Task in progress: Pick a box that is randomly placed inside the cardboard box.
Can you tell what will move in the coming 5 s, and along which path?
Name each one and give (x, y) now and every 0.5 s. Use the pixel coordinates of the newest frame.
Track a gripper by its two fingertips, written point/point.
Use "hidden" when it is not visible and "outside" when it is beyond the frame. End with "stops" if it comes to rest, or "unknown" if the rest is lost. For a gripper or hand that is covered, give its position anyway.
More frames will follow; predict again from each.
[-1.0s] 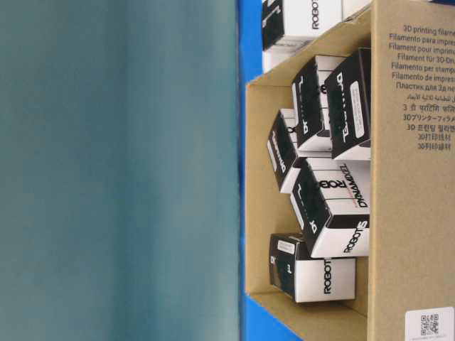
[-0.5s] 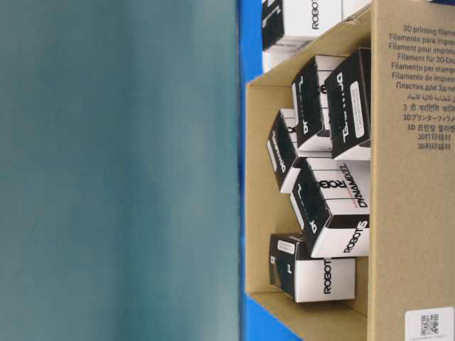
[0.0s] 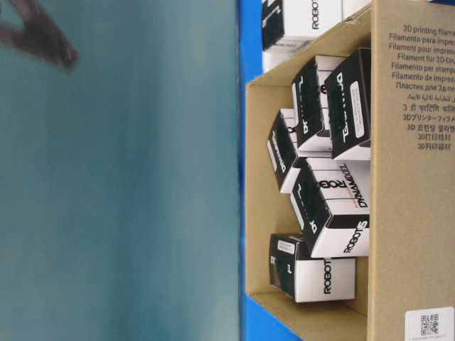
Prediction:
black and white Dynamixel box: (328, 104) (328, 104) (328, 104) (328, 104) (328, 105) (328, 108) (294, 116) (166, 82) (142, 4) hidden hidden
black robot gripper: (75, 58)/(70, 65) (218, 106)/(215, 114) (257, 95)/(247, 105) (302, 76)/(267, 105) (329, 75)/(292, 102) (338, 84)/(310, 105) (292, 100)/(270, 115) (165, 89)/(147, 100) outside outside outside

